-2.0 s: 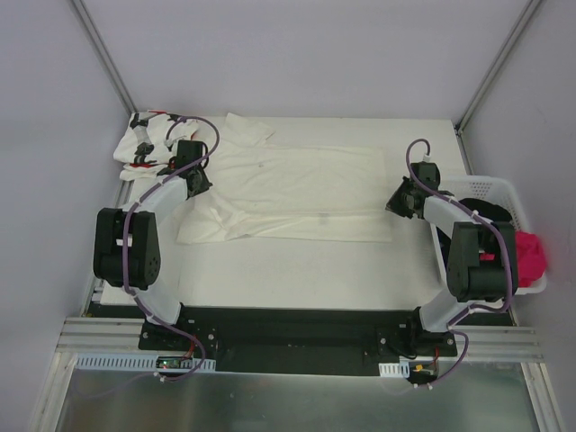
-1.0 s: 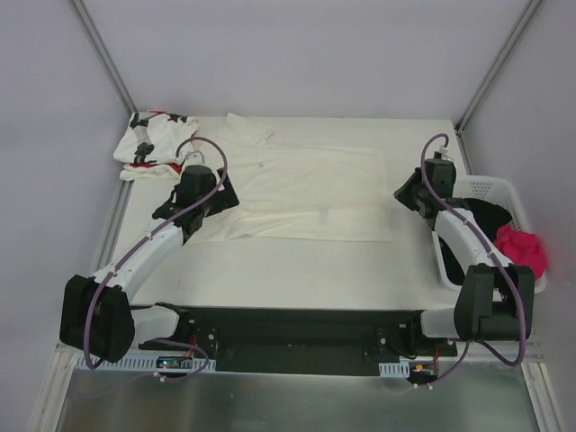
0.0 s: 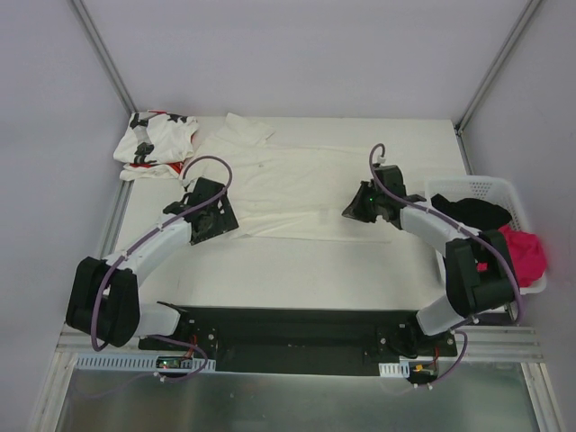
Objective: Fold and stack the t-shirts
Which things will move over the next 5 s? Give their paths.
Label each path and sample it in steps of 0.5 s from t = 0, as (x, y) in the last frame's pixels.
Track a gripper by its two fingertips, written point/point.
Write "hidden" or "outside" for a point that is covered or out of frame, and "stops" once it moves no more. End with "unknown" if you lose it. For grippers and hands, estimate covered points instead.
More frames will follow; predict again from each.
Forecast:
cream t-shirt: (284, 189) (284, 189) (284, 189) (289, 188) (300, 189) stops
robot's left gripper: (205, 237)/(232, 227) (205, 230)/(232, 221) (204, 211)/(233, 204) (200, 210)/(229, 204) (219, 217)/(245, 212) (214, 237)/(240, 233) (204, 243)/(232, 237) (206, 242)/(233, 236) (219, 240)/(227, 238) (222, 240)/(224, 239) (221, 235)/(222, 234)
robot's right gripper: (344, 213)/(344, 214) (323, 223)/(325, 223) (321, 221)/(323, 222) (335, 218)/(337, 220) (349, 216)/(351, 217) (350, 216)/(352, 218) (351, 217)/(353, 219) (354, 218)/(356, 219) stops

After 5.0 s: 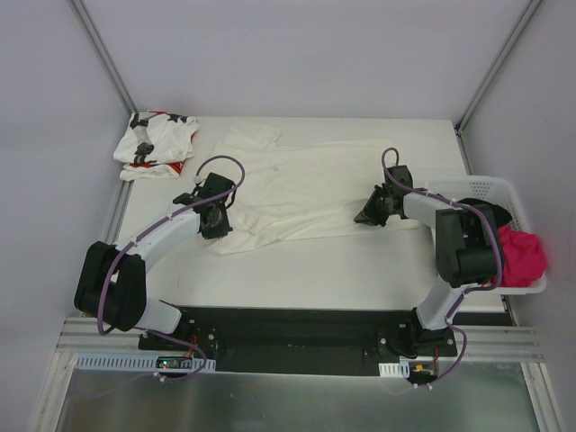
robot's left gripper: (220, 235)/(221, 234) (214, 230)/(215, 230) (210, 230)/(211, 230) (202, 238)/(217, 236) (209, 223)/(234, 220) (235, 200)/(259, 198) (225, 210)/(249, 208) (215, 213)/(240, 210) stops
robot's right gripper: (357, 219)/(358, 220) (360, 221)/(361, 221) (367, 224)/(368, 225) (368, 226)/(369, 227) (368, 224)/(369, 225) (325, 204)/(327, 205) (274, 221)/(281, 222) (256, 232)/(266, 233) (252, 230)/(262, 231) (258, 226)/(267, 227) (257, 225)/(267, 226)

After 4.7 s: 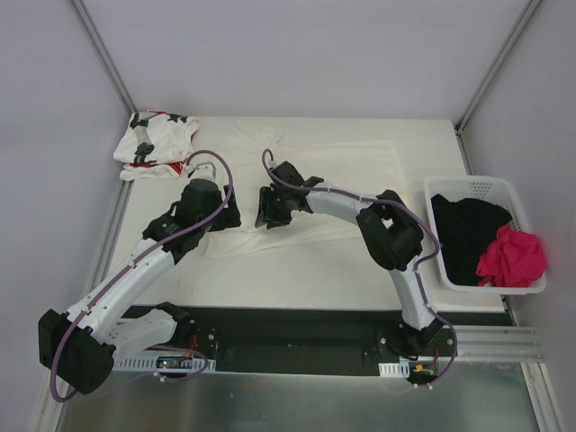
robot's left gripper: (213, 216)/(238, 213) (212, 218)/(238, 215) (212, 220)/(237, 217) (212, 222)/(237, 219) (213, 225)/(238, 223) (218, 229)/(242, 227) (231, 231)/(254, 230) (235, 243)/(257, 241) (228, 247)/(249, 239) (217, 255)/(236, 243) (203, 262)/(223, 249)
robot's right gripper: (257, 225)/(268, 227) (257, 222)/(263, 223) (260, 219)/(260, 219) (267, 212)/(267, 212) (275, 206)/(275, 206) (278, 202)/(280, 202) (300, 196)/(302, 196) (292, 196)/(293, 196) (295, 189)/(296, 190) (292, 178)/(294, 179) (260, 209)/(262, 210)

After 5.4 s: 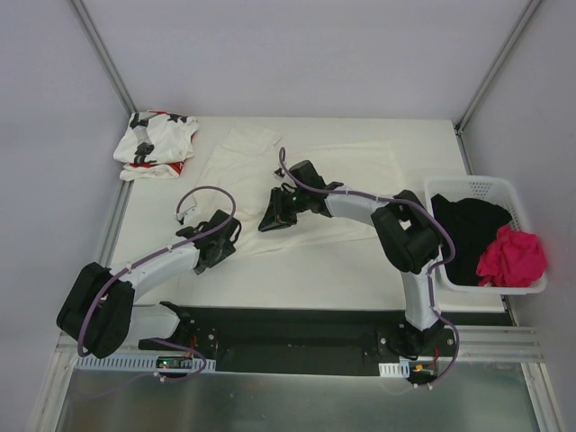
cream t-shirt: (299, 192) (298, 192) (297, 193) (297, 193) (297, 193) (297, 193) (297, 193) (297, 193) (297, 193) (299, 196) (305, 204)
robot's left gripper: (202, 263)/(222, 251) (203, 255)/(224, 244) (204, 255)/(225, 244) (202, 259)/(223, 249) (203, 232)/(225, 222) (239, 192)/(259, 186) (242, 160)/(264, 157) (226, 132)/(250, 128) (218, 126)/(241, 122) (215, 125)/(239, 120) (211, 122)/(235, 118)
robot's right gripper: (260, 229)/(262, 229) (255, 223)/(257, 224) (259, 215)/(261, 217) (270, 197)/(272, 198) (287, 191)/(290, 193) (335, 172)/(339, 174) (325, 191)/(328, 193) (324, 189)/(327, 191) (328, 188)/(331, 191) (330, 191)/(333, 194) (340, 211)/(343, 215)

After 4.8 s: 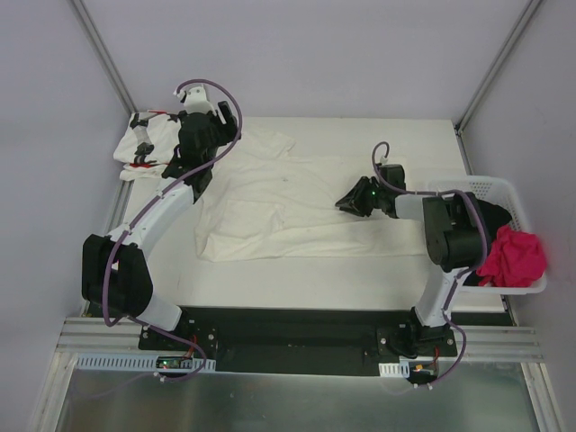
robot's left gripper: (211, 122)/(235, 118) (212, 120)/(236, 116) (239, 110)/(258, 109) (247, 122)/(261, 121) (251, 131)/(264, 127) (255, 134)/(264, 128) (259, 132)/(263, 130) (261, 131)/(262, 131) (253, 134)/(254, 133) (237, 104)/(237, 103) (225, 116)/(226, 115)
robot's right gripper: (337, 204)/(341, 207) (342, 210)/(346, 214) (352, 159)/(357, 163) (366, 161)/(372, 165) (372, 166)/(379, 171) (379, 171)/(385, 175) (382, 171)/(389, 175) (386, 170)/(393, 175) (389, 171)/(396, 176) (394, 173)/(401, 179) (387, 177)/(393, 184)

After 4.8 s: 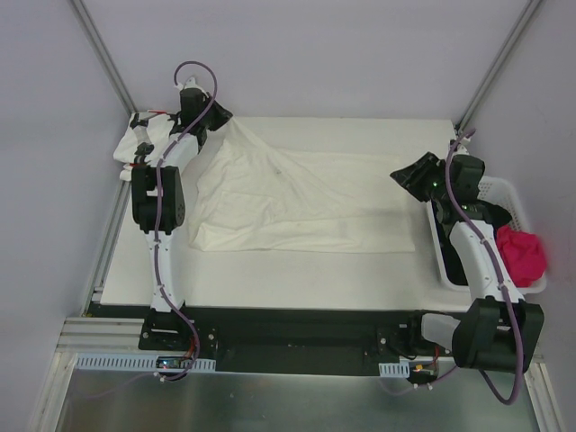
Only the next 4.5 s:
robot's left gripper: (230, 113)/(231, 113) (212, 114)/(213, 114) (207, 119)/(208, 118) stops
robot's right gripper: (392, 174)/(400, 180) (370, 177)/(376, 184) (369, 137)/(376, 143) (371, 142)/(377, 149) (370, 152)/(376, 159) (358, 167)/(363, 174) (355, 166)/(361, 172) (379, 149)/(386, 156) (374, 157)/(382, 164) (370, 149)/(377, 156)

